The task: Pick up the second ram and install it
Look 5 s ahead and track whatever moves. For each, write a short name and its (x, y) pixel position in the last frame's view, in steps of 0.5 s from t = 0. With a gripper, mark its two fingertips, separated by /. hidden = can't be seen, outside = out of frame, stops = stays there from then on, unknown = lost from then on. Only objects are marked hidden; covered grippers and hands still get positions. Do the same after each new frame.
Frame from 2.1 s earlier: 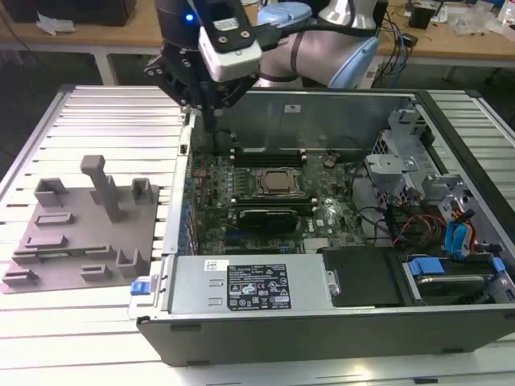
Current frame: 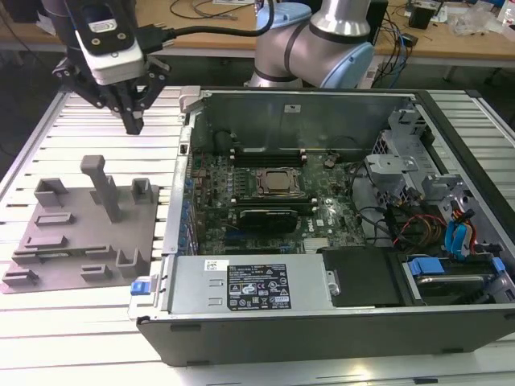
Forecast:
gripper: (130, 131)/(130, 131) (119, 131)/(119, 131) (106, 132)/(106, 132) (93, 132)/(93, 132) (78, 133)/(78, 133) (67, 133)/(67, 133) (57, 134)/(57, 134) (45, 134)/(45, 134) (39, 136)/(39, 136) (28, 153)/(28, 153) (19, 167)/(19, 167)

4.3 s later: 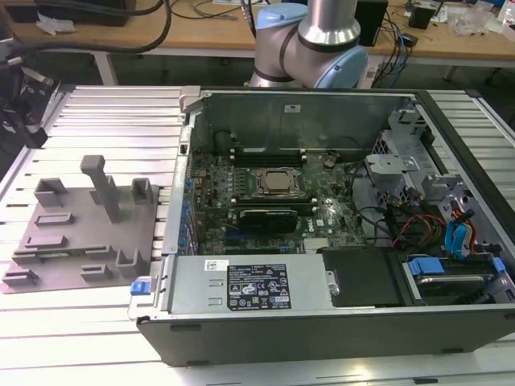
gripper: (35, 142)/(35, 142) (20, 165)/(20, 165) (19, 167)/(19, 167) stops

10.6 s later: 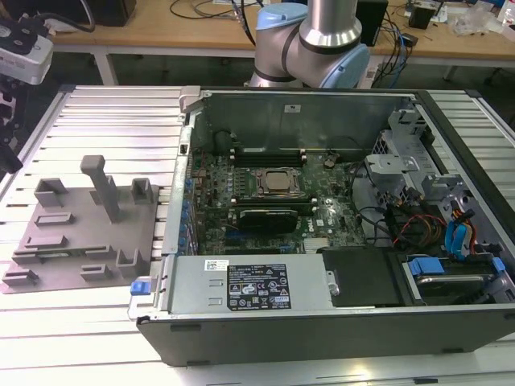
gripper: (9, 167)/(9, 167) (8, 167)/(8, 167) (8, 167)/(8, 167) (7, 167)/(7, 167) (7, 168)/(7, 168) (6, 168)/(6, 168) (6, 168)/(6, 168) (6, 168)/(6, 168) (5, 168)/(5, 168) (5, 168)/(5, 168) (10, 161)/(1, 176)

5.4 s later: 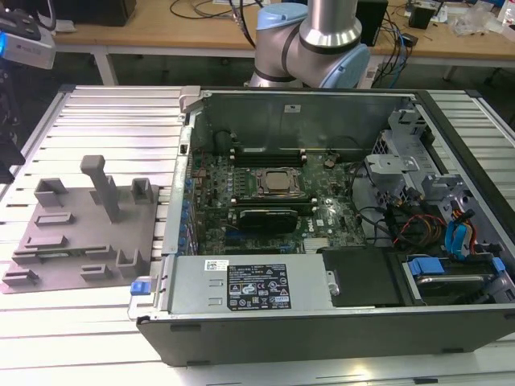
gripper: (13, 166)/(4, 181) (17, 173)/(8, 187) (19, 176)/(11, 191) (21, 179)/(13, 194) (23, 182)/(15, 197) (25, 185)/(17, 200) (26, 187)/(18, 202) (27, 189)/(20, 204) (29, 192)/(21, 207) stops

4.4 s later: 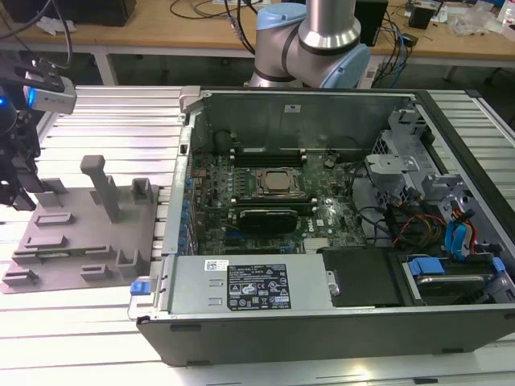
gripper: (30, 194)/(22, 208) (31, 195)/(23, 210) (32, 196)/(24, 211) (33, 198)/(25, 213) (34, 200)/(27, 215) (35, 201)/(28, 216) (36, 202)/(28, 217) (36, 203)/(29, 218) (36, 203)/(29, 218) (37, 205)/(30, 219) (39, 209)/(33, 223)

